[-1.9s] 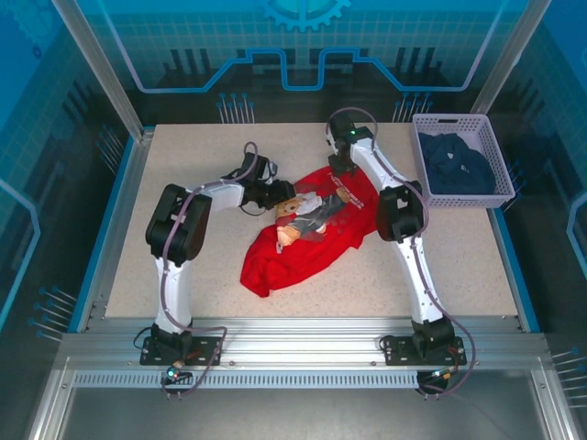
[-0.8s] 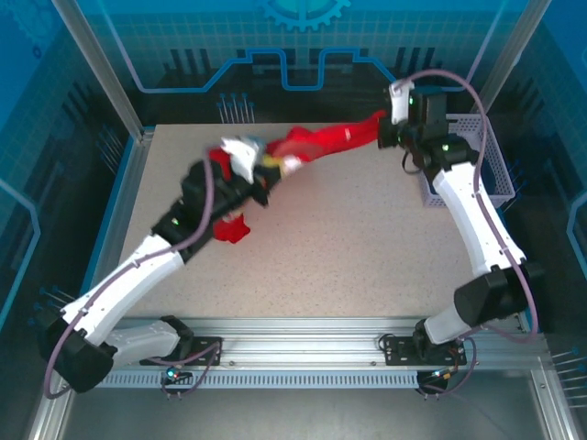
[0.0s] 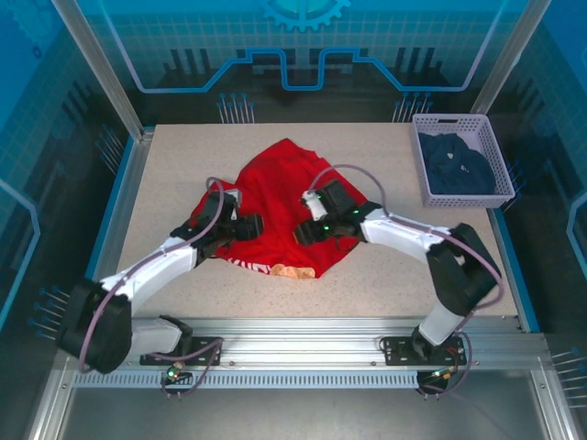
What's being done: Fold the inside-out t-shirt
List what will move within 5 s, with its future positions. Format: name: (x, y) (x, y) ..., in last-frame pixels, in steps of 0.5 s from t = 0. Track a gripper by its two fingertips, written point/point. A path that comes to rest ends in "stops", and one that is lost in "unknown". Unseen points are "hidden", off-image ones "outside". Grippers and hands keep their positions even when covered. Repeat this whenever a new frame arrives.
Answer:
red teddy bear t-shirt: (282, 215) (282, 216) (292, 218) (297, 226) stops
robot's left gripper: (238, 225)/(258, 223) (251, 235)/(256, 234) (258, 197)/(258, 197) (267, 206)/(268, 206) (268, 207)/(268, 207) (242, 208)/(251, 206) (266, 243)/(278, 246) (276, 243)/(285, 245) (286, 234)/(286, 234) (276, 221)/(277, 221) (277, 224)/(277, 224)
robot's right gripper: (299, 235)/(313, 228) (289, 233)/(290, 232) (335, 195)/(335, 195) (327, 221)/(339, 214) (283, 248)/(295, 227) (290, 223)/(291, 223) (286, 215)/(286, 215) (287, 216)/(288, 216) (297, 215)/(297, 214) (307, 216)/(315, 211) (292, 241)/(309, 230)

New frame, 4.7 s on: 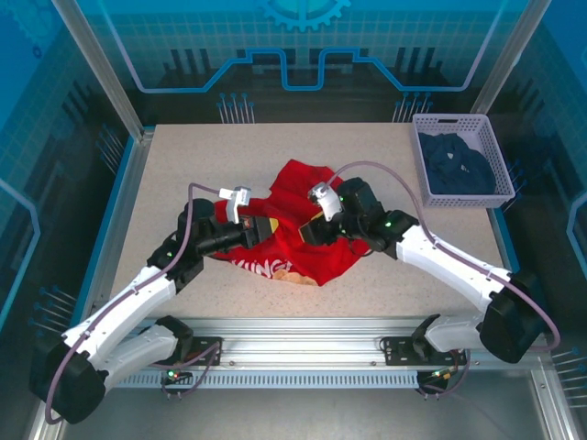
robot's left gripper: (277, 223)/(277, 223) (275, 225)/(275, 225) (265, 220)/(265, 220) (272, 218)/(272, 218) (272, 217)/(272, 217) (274, 222)/(274, 222) (265, 219)/(265, 219) (255, 218)/(264, 220) (280, 225)/(290, 232) (288, 224)/(291, 226) (286, 214)/(286, 214)
robot's right gripper: (302, 230)/(313, 222) (293, 232)/(295, 231) (308, 215)/(308, 215) (317, 221)/(317, 221) (317, 218)/(326, 211) (290, 239)/(300, 219) (289, 224)/(289, 224) (299, 216)/(299, 216) (299, 214)/(299, 214) (299, 214)/(299, 214) (304, 207)/(308, 204)

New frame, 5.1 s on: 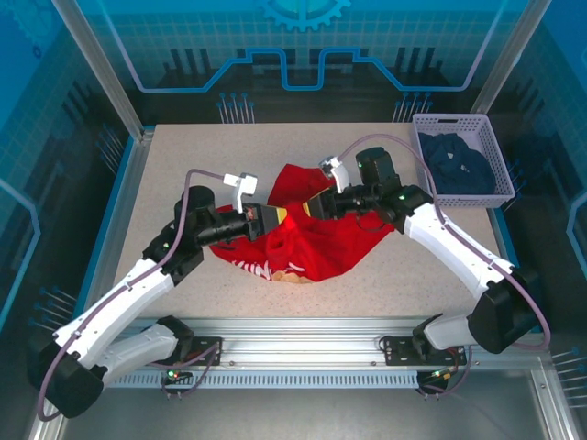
robot's left gripper: (285, 212)/(285, 212) (284, 209)/(284, 209) (284, 209)/(284, 209) (268, 208)/(275, 207) (275, 230)/(286, 234) (279, 227)/(283, 229) (268, 214)/(268, 214) (256, 210)/(256, 210) (259, 208)/(259, 209) stops
robot's right gripper: (305, 207)/(312, 202) (295, 237)/(303, 224) (291, 228)/(294, 221) (292, 214)/(292, 213) (293, 212)/(293, 211) (294, 211)/(294, 211) (310, 204)/(310, 203) (316, 206)/(317, 206) (311, 219)/(318, 214) (292, 236)/(301, 224) (285, 236)/(290, 228)

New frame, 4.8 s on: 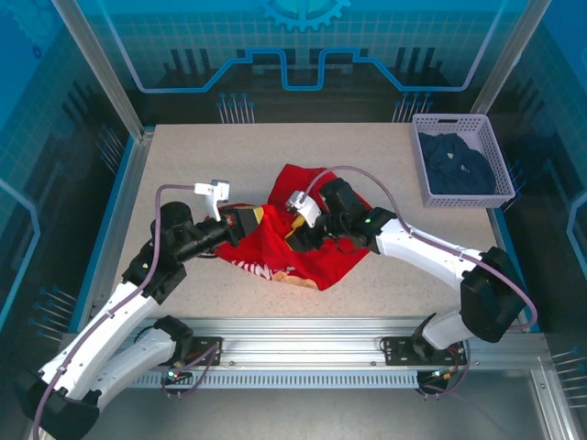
robot's left gripper: (262, 210)/(262, 210) (262, 210)/(262, 210) (262, 210)/(262, 210) (257, 210)/(257, 210) (248, 212)/(248, 212) (250, 220)/(250, 220) (246, 218)/(247, 218) (254, 214)/(255, 214) (269, 201)/(270, 201) (263, 190)/(274, 186) (270, 209)/(282, 206)
robot's right gripper: (286, 239)/(293, 228) (288, 231)/(289, 228) (288, 229)/(289, 225) (299, 225)/(299, 225) (311, 228)/(311, 228) (320, 229)/(320, 229) (320, 236)/(320, 236) (319, 217)/(319, 217) (326, 210)/(326, 210) (324, 206)/(325, 206) (324, 211)/(324, 211)

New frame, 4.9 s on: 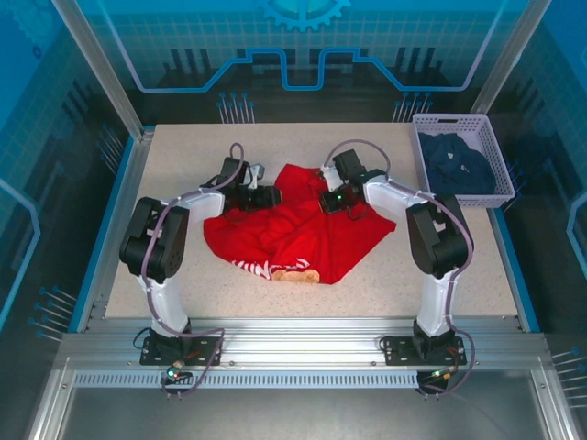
red teddy bear t-shirt: (297, 229) (299, 233) (300, 237) (301, 238) (301, 238) (300, 238) (296, 233) (292, 229) (289, 229) (286, 225) (285, 224)
robot's left gripper: (268, 203)/(280, 200) (275, 229)/(289, 228) (276, 209)/(292, 208) (285, 208)/(299, 207) (290, 208)/(295, 207) (292, 206)/(296, 205) (292, 206)/(293, 206) (241, 158)/(241, 158) (215, 166)/(215, 166) (207, 164)/(207, 164) (183, 127)/(183, 127)
robot's right gripper: (323, 206)/(323, 206) (330, 221)/(330, 221) (331, 226)/(331, 226) (332, 225)/(332, 225) (332, 225)/(332, 225) (332, 223)/(332, 223) (332, 222)/(332, 222) (301, 195)/(311, 190) (371, 210)/(390, 208) (386, 223)/(392, 222) (382, 234)/(386, 234)

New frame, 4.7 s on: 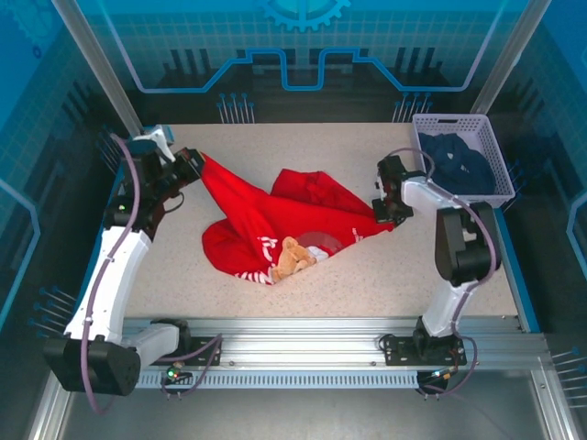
red teddy bear t-shirt: (284, 223) (285, 225) (286, 227) (286, 228) (288, 214) (262, 196) (268, 205) (273, 213) (273, 213) (273, 213) (280, 193)
robot's left gripper: (199, 155)/(199, 155) (197, 166)/(197, 166) (212, 216)/(212, 216) (212, 213)/(213, 213) (194, 172)/(194, 171) (145, 140)/(145, 140) (174, 173)/(174, 173) (190, 178)/(190, 178) stops
robot's right gripper: (387, 219)/(387, 219) (362, 247)/(376, 246) (324, 198)/(338, 192) (315, 192)/(319, 189) (345, 142)/(346, 142) (378, 169)/(378, 169) (364, 148)/(368, 150) (352, 199)/(364, 201) (347, 209)/(359, 212) (352, 208)/(353, 208) (358, 184)/(359, 184)

